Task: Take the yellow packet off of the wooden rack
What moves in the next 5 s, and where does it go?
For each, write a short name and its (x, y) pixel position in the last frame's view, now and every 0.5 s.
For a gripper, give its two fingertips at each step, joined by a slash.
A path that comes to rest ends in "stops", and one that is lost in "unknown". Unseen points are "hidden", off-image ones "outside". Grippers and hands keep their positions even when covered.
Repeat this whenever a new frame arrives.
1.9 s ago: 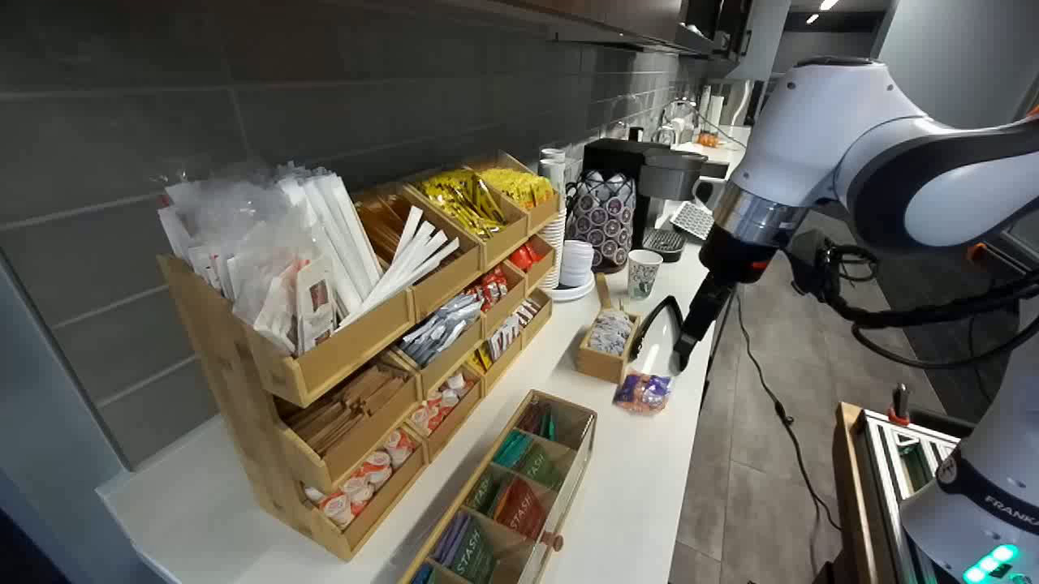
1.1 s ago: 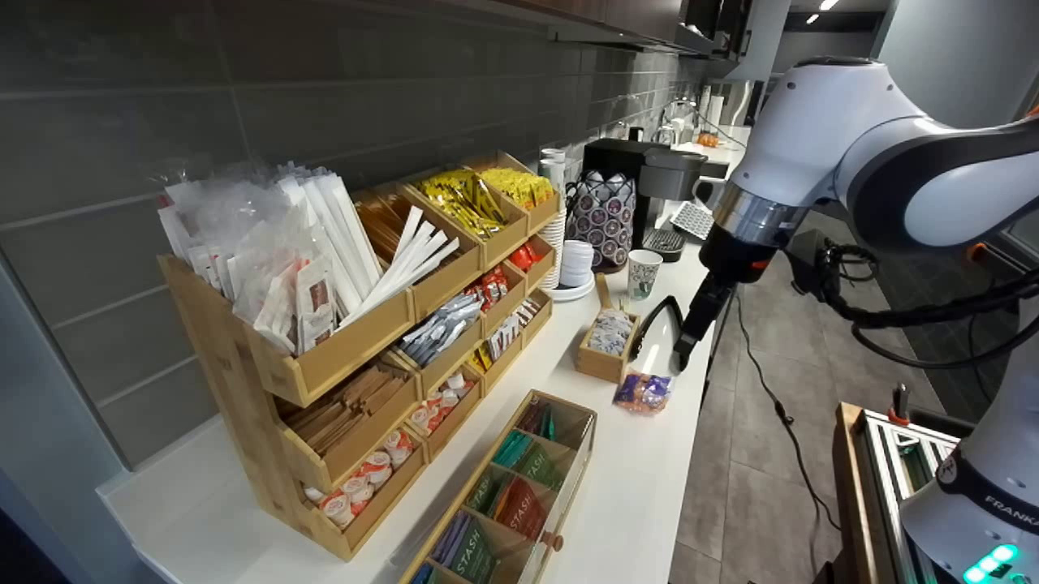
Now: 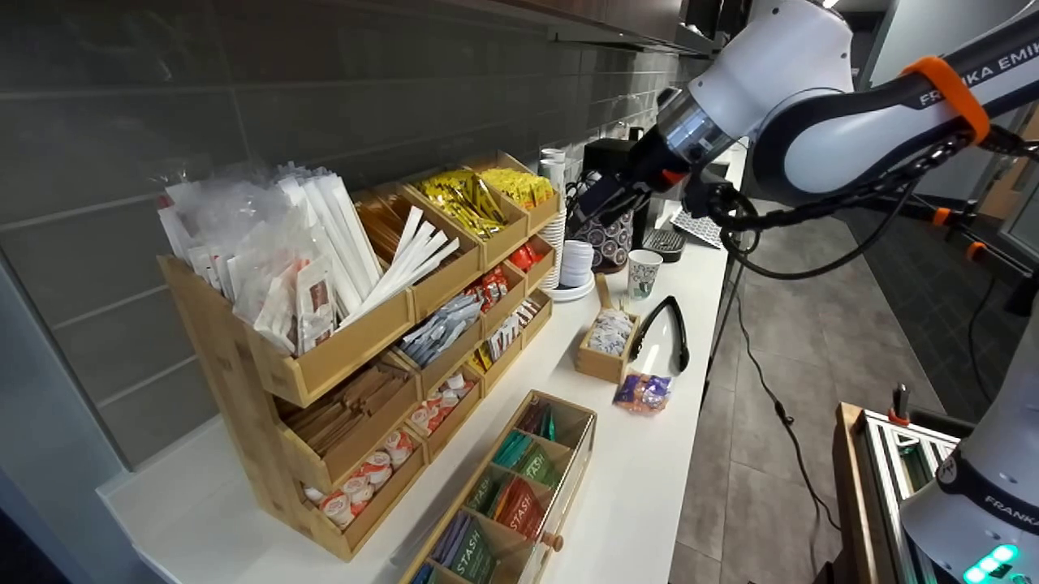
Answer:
gripper: (601, 225)/(572, 231) (583, 197)/(551, 198) (583, 196)/(551, 197) (564, 183)/(533, 183) (543, 180)/(514, 183) (537, 173)/(510, 178) (530, 170)/(502, 176) (520, 177)/(492, 183) (504, 179)/(475, 183) (495, 179)/(465, 183) (482, 181)/(463, 184)

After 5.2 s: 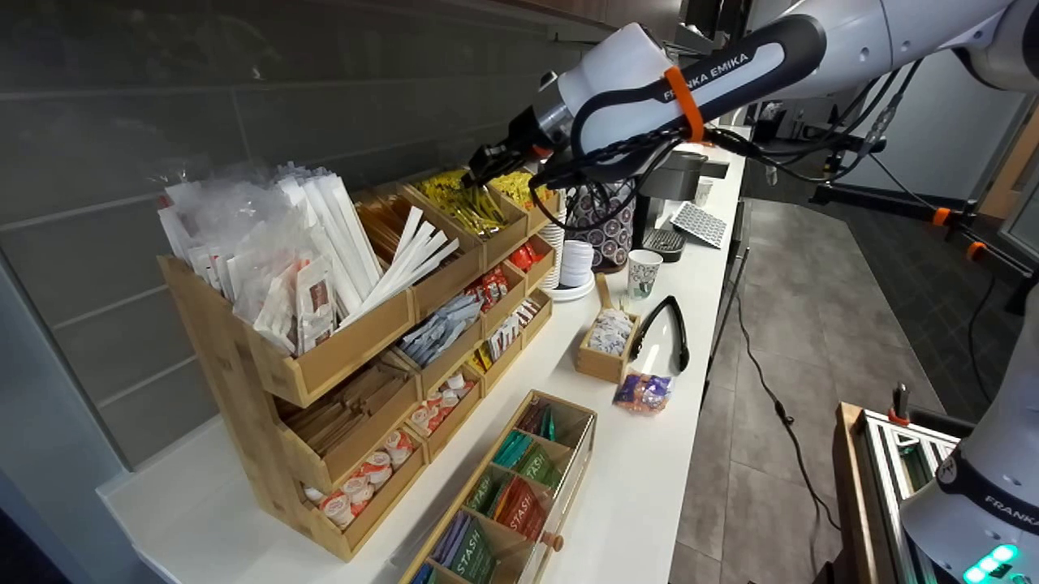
yellow stick packet: (481, 201) (481, 201) (482, 198) (476, 189) (487, 172) (528, 190) (570, 207) (614, 260) (647, 319) (640, 354) (611, 377)
gripper: (477, 182)/(465, 183) (474, 180)/(474, 180) (480, 175)/(480, 175) (474, 163)/(474, 163) (495, 140)/(495, 140) (529, 149)/(529, 149) (572, 166)/(572, 166) (608, 232)/(608, 232) (640, 295)/(640, 295) (638, 327)/(638, 327) (602, 346)/(602, 346)

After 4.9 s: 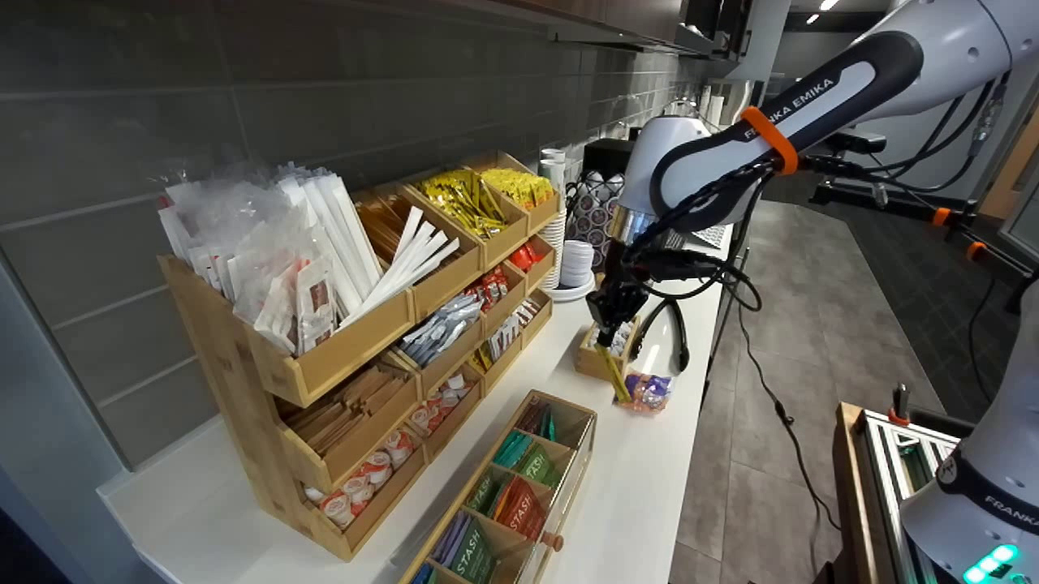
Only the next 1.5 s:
yellow stick packet: (614, 373) (592, 402) (578, 401) (578, 401)
gripper: (605, 343)/(604, 343) (595, 351)/(589, 353) (595, 338)/(569, 341) (592, 294)/(558, 295)

